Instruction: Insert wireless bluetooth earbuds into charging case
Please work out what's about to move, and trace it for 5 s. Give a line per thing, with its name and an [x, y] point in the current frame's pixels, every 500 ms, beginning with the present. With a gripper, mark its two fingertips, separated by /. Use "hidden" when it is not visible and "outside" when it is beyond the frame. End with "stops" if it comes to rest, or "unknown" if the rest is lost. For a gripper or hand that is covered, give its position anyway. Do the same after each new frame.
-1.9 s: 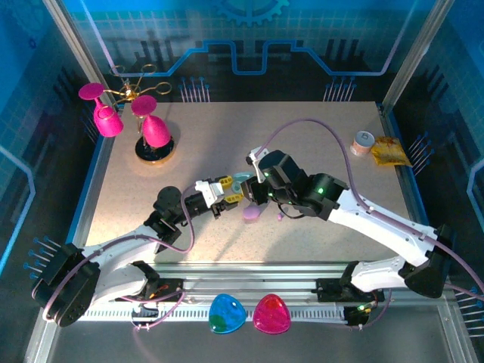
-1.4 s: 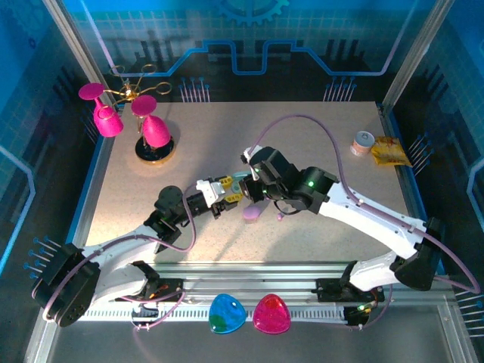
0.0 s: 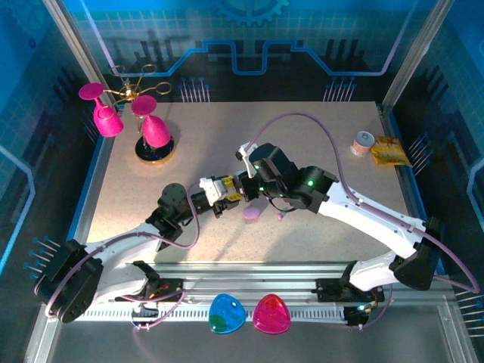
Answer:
robot's right gripper: [238, 177]/[240, 176] [237, 178]/[239, 176] [236, 179]/[243, 176] [239, 175]/[245, 173] [239, 176]/[245, 174] [238, 178]/[243, 176] [241, 176]/[245, 174] [253, 173]/[256, 172] [254, 175]/[257, 174] [252, 177]/[256, 175] [251, 179]/[261, 175]

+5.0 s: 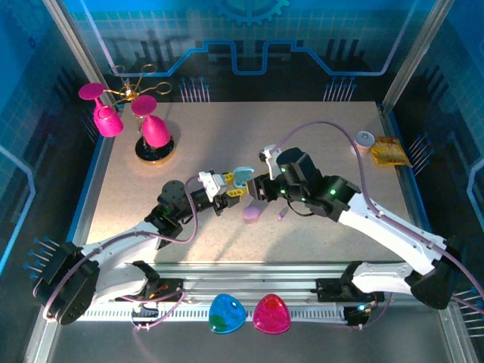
light blue charging case: [243, 177] [240, 178] [237, 179] [237, 181] [237, 181] [236, 182] [236, 182] [235, 183] stops
light blue earbud: [238, 181] [236, 183] [233, 184] [232, 185] [232, 185] [232, 185] [231, 186] [230, 187] [230, 188] stops
light blue earbud: [246, 181] [244, 182] [242, 183] [241, 184] [241, 184] [241, 185] [240, 185] [239, 186] stops
robot's left gripper: [241, 179]/[246, 188] [237, 178]/[242, 187] [235, 180]/[240, 190] [234, 182]/[239, 191] [234, 182]/[239, 191] [233, 182]/[238, 192] [234, 183]/[238, 193] [232, 184]/[237, 193] [232, 185]/[237, 194] [228, 184]/[232, 194] [228, 185]/[233, 194]
robot's right gripper: [251, 179]/[262, 175] [282, 175]/[294, 176] [278, 184]/[289, 184] [269, 179]/[281, 179] [261, 183]/[271, 181] [260, 193]/[269, 191] [255, 183]/[264, 180] [258, 191]/[266, 188] [262, 187]/[271, 184] [259, 189]/[265, 186] [262, 191]/[265, 189]

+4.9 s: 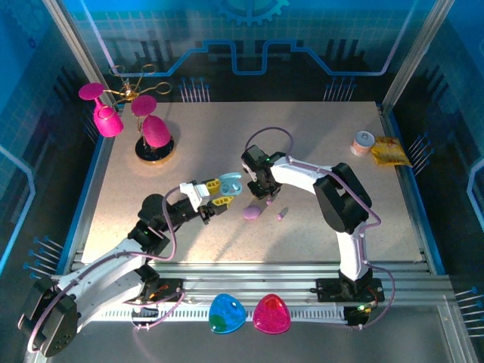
robot's left gripper: [228, 185]/[233, 194] [229, 185]/[234, 195] [230, 180]/[235, 189] [231, 177]/[236, 186] [230, 176]/[235, 185] [229, 177]/[235, 185] [229, 178]/[235, 186] [229, 178]/[235, 186] [232, 185]/[236, 195] [232, 182]/[237, 191] [231, 177]/[237, 186]
robot's right gripper: [262, 191]/[266, 189] [264, 189]/[266, 188] [264, 168]/[266, 167] [235, 175]/[237, 173] [225, 174]/[227, 172] [224, 175]/[226, 173] [224, 177]/[229, 172] [232, 172]/[242, 162] [235, 161]/[246, 154] [241, 176]/[252, 169] [237, 175]/[253, 171]

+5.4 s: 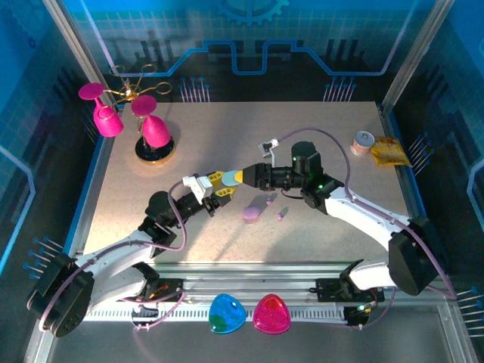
light blue charging case: [231, 178] [231, 176] [248, 171] [263, 166] [267, 163] stops
purple charging case: [251, 213] [251, 213] [251, 213] [251, 213] [251, 213] [253, 213] hidden [259, 226] [258, 227] [258, 227] hidden
robot's left gripper: [230, 176]/[235, 185] [227, 171]/[238, 189] [230, 182]/[244, 208] [230, 190]/[243, 215] [237, 193]/[250, 216] [251, 202]/[262, 217] [262, 216]/[273, 228] [228, 187]/[246, 197] [215, 188]/[236, 198] [211, 187]/[232, 198] [211, 188]/[232, 199]
robot's right gripper: [236, 173]/[241, 177] [237, 171]/[238, 173] [267, 168]/[270, 169] [266, 161]/[270, 163] [275, 160]/[290, 164] [285, 202]/[301, 204] [281, 206]/[298, 209] [267, 216]/[284, 217] [254, 214]/[268, 215] [243, 210]/[259, 209] [248, 224]/[266, 220]

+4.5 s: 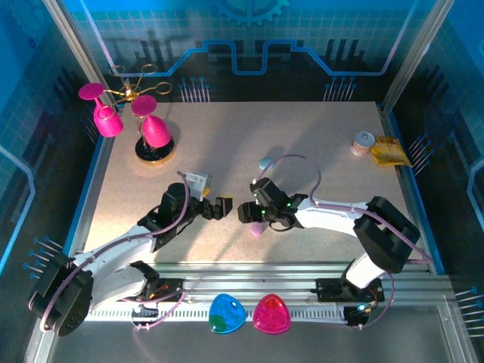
purple charging case: [258, 227] hidden hidden hidden [261, 202] [253, 210] [249, 216] [248, 219] [249, 218] [251, 216] [252, 215]
robot's left gripper: [211, 187]/[232, 198] [211, 188]/[232, 199] [211, 188]/[232, 199] [213, 186]/[233, 198] [229, 186]/[240, 211] [247, 201]/[246, 227] [250, 211]/[247, 229] [251, 213]/[248, 231] [250, 217]/[249, 228] stops
robot's right gripper: [243, 209]/[258, 209] [248, 223]/[266, 220] [251, 226]/[263, 223] [259, 215]/[266, 212] [261, 202]/[265, 196] [254, 214]/[255, 206] [249, 220]/[250, 212] [249, 224]/[249, 217] [251, 225]/[251, 217] [253, 219]/[254, 206] [253, 215]/[257, 196]

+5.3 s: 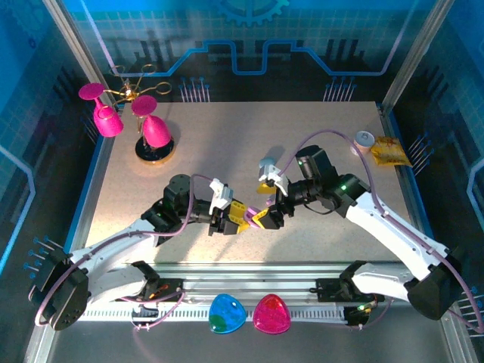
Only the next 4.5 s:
purple charging case: [253, 216] [254, 214] [256, 211] [256, 208] stops
robot's left gripper: [251, 216]/[250, 225] [251, 215]/[250, 224] [252, 214]/[251, 224] [252, 213]/[251, 223] [253, 201]/[251, 227] [253, 200]/[252, 223] [253, 201]/[252, 224] [252, 205]/[252, 219] stops
robot's right gripper: [253, 214]/[260, 190] [255, 210]/[264, 186] [259, 204]/[264, 192] [261, 199]/[261, 198] [262, 192]/[262, 192] [259, 192]/[260, 191] [257, 195]/[257, 194] [257, 195]/[257, 195] [255, 199]/[259, 189] [261, 188]/[273, 169]

